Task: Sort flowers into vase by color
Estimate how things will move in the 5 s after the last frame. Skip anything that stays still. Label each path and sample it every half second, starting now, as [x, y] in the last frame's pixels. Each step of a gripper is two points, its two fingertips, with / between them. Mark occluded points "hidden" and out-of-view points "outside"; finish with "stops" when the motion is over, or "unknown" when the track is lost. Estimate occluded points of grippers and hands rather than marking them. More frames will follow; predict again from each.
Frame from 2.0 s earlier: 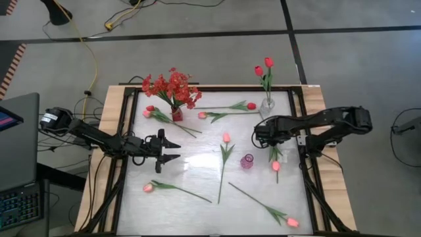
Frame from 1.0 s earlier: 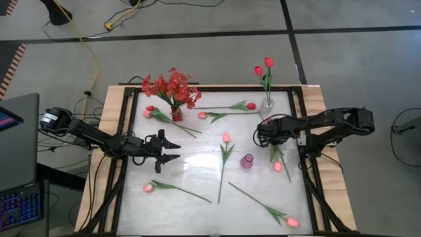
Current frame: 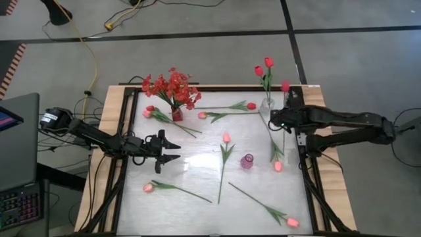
red tulip: [285, 116] [284, 82] [284, 69] [282, 70] [280, 68] [278, 68] [276, 70] [275, 75] [276, 83] [275, 86] [275, 87]
robot's right gripper: [284, 107]/[285, 107] [283, 77]/[284, 77] [282, 66]/[283, 66] [281, 67]/[281, 67] [281, 65]/[281, 65] [278, 66]/[279, 66] [278, 65]/[278, 65] [276, 70]/[277, 70] [278, 79]/[279, 79] [276, 81]/[278, 81] [274, 84]/[279, 82]

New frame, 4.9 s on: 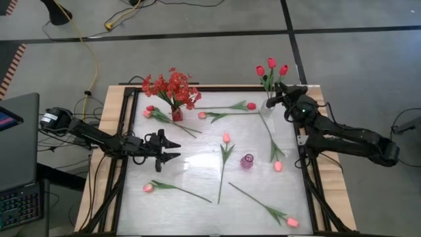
red tulip: [170, 120] [170, 120] [170, 120] [170, 120] [170, 120] [170, 120] [170, 120] [170, 122] [172, 134] [176, 136] [181, 135]
pink tulip: [167, 122] [167, 122] [167, 122] [167, 122] [167, 122] [167, 122] [167, 122] [167, 122] [170, 135] [178, 137] [188, 136]
robot's left gripper: [181, 147]/[181, 154] [181, 148]/[181, 155] [181, 148]/[181, 156] [183, 149]/[184, 157] [176, 144]/[176, 152] [191, 142]/[190, 150] [193, 134]/[192, 141] [192, 135]/[191, 139] [192, 147]/[192, 147] [193, 136]/[193, 136] [195, 131]/[195, 131]
robot's right gripper: [275, 83]/[279, 81] [274, 95]/[282, 92] [265, 119]/[271, 114] [261, 131]/[266, 125] [255, 134]/[259, 127] [250, 138]/[254, 130] [249, 140]/[253, 132] [248, 137]/[252, 130] stops

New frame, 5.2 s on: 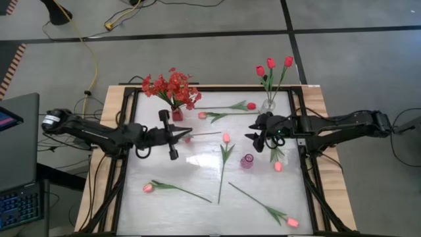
red tulip: [182, 135] [189, 143] [191, 150] [194, 154] [194, 154] [199, 150] [214, 137] [230, 124] [251, 109] [272, 93] [282, 85]
pink tulip: [191, 136] [188, 144] [188, 149] stops
robot's left gripper: [192, 130]/[192, 130] [188, 128]/[188, 128] [181, 123]/[181, 123] [189, 123]/[189, 123] [189, 121]/[189, 121] [190, 121]/[190, 121] [191, 118]/[189, 123] [185, 120]/[184, 128] stops
robot's right gripper: [245, 135]/[249, 127] [238, 140]/[239, 131] [228, 168]/[224, 158] [202, 150]/[199, 153] [195, 150]/[191, 153] [194, 151]/[193, 151] [196, 150]/[196, 150] [236, 116]/[236, 116] [275, 93]/[275, 93] [280, 88]/[280, 88] [280, 88]/[280, 88]

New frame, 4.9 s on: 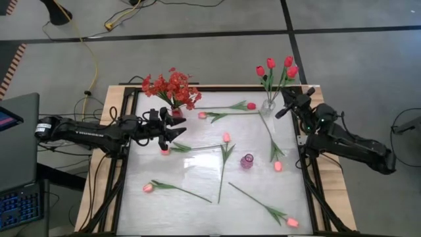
red tulip: [282, 85] [283, 86] [282, 87] [280, 89] [281, 91] [279, 98] stops
robot's left gripper: [186, 120]/[187, 128] [187, 122]/[187, 130] [187, 122]/[187, 130] [187, 122]/[187, 130] [187, 122]/[187, 130] [187, 122]/[187, 130] [187, 122]/[187, 130] [187, 122]/[187, 130] [187, 122]/[187, 130] [188, 125]/[188, 133] [188, 132]/[188, 141]
robot's right gripper: [280, 88]/[280, 88] [280, 89]/[280, 89] [279, 90]/[279, 90] [278, 92]/[278, 92] [278, 93]/[278, 93] [275, 96]/[278, 94] [271, 105]/[279, 99] [273, 110]/[280, 104] [266, 118]/[272, 113] [263, 122]/[269, 116] [267, 128]/[273, 123]

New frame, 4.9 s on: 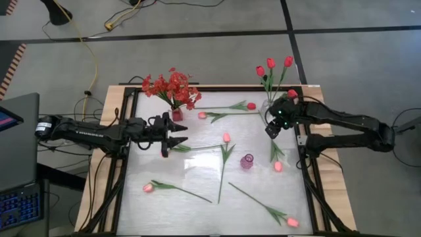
robot's left gripper: [188, 129]/[188, 138] [189, 139]/[190, 149] [210, 141]/[212, 152] [235, 113]/[239, 121] [235, 100]/[238, 108] [229, 99]/[232, 107] [227, 102]/[229, 110] [226, 102]/[228, 108] [232, 99]/[233, 105] [225, 84]/[227, 92] [186, 91]/[188, 100]
robot's right gripper: [267, 127]/[273, 122] [265, 133]/[270, 128] [261, 139]/[266, 133] [258, 144]/[262, 137] [258, 145]/[262, 138] [257, 144]/[261, 137] [257, 144]/[261, 137] [257, 144]/[261, 137] [251, 141]/[255, 133] [241, 134]/[242, 125] [219, 115]/[221, 106]

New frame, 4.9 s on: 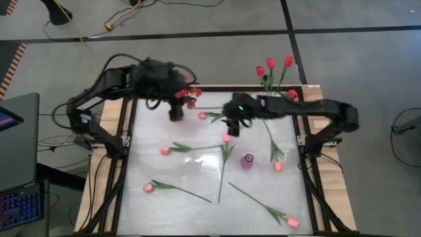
red tulip: [229, 107] [229, 107] [229, 107] [229, 107] [230, 107] [229, 106] [229, 116] [231, 135] [233, 151] [229, 158] [225, 161]
robot's left gripper: [192, 89]/[194, 98] [177, 106]/[180, 114] [171, 111]/[173, 119] [171, 112]/[173, 120] [171, 112]/[173, 120] [172, 114]/[174, 122] [172, 114]/[174, 122] [173, 122]/[174, 130] [188, 136]/[189, 144] [207, 159]/[206, 165] [212, 163]/[211, 167]
robot's right gripper: [221, 119]/[223, 111] [223, 114]/[224, 106] [225, 108]/[226, 101] [227, 112]/[228, 105] [230, 108]/[230, 108] [225, 100]/[225, 100] [228, 119]/[228, 119] [227, 134]/[227, 134] [234, 150]/[234, 150] [234, 158]/[234, 158] [220, 160]/[220, 160]

